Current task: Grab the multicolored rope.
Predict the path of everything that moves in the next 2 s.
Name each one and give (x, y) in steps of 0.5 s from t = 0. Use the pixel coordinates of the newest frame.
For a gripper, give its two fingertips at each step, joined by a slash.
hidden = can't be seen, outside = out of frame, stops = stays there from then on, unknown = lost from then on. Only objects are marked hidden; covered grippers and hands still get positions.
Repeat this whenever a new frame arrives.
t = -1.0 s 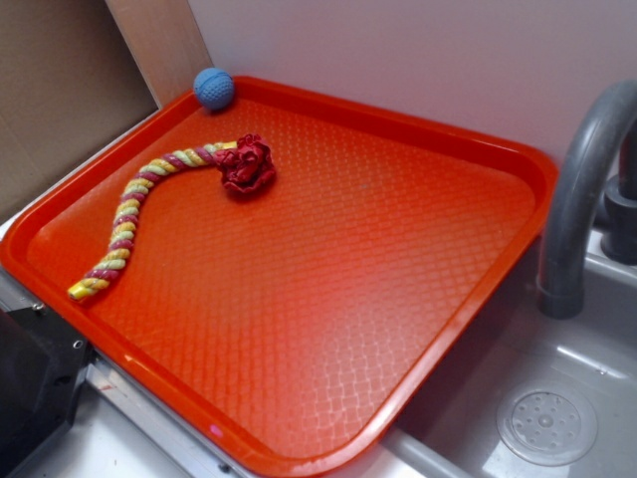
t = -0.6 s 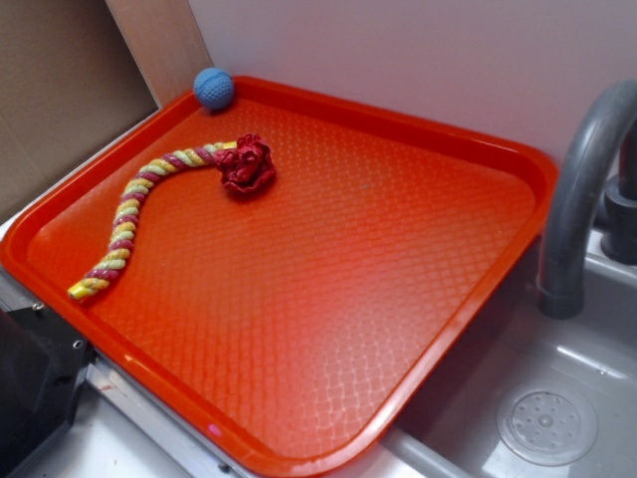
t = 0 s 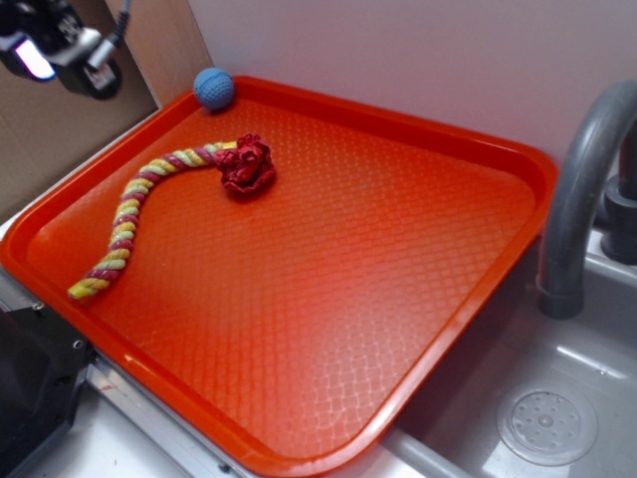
multicolored twisted rope: (135, 198) (135, 198) (135, 198) (135, 198) (135, 216)
robot's right gripper: (51, 67)/(99, 80) (67, 150)/(124, 162) (109, 202)/(159, 210) (142, 204)/(175, 208) (150, 212)/(173, 218)

